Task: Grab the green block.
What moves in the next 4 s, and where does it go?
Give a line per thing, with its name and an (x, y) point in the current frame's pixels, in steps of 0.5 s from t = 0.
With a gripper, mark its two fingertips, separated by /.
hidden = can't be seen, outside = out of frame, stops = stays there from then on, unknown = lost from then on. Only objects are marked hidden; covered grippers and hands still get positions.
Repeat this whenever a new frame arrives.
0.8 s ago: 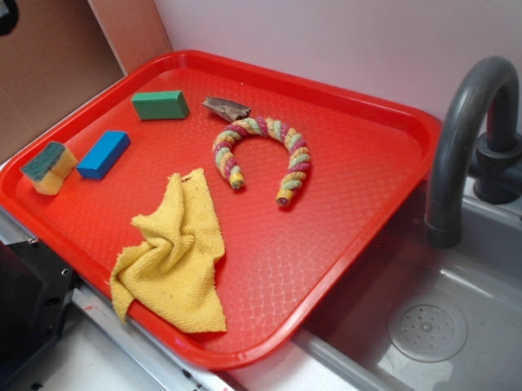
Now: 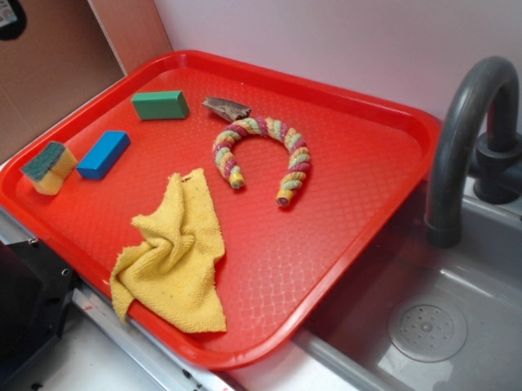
green block: (160, 105) (160, 105) (160, 105) (160, 105) (160, 105) (160, 105) (161, 105) (128, 54) (95, 2)
robot's right gripper: outside/(15, 38) (63, 6)/(50, 30) (120, 26)/(105, 56) (146, 46)/(133, 77) (159, 84)/(146, 114) (171, 99)/(157, 130) (173, 109)/(168, 128) (141, 42)/(148, 57) outside

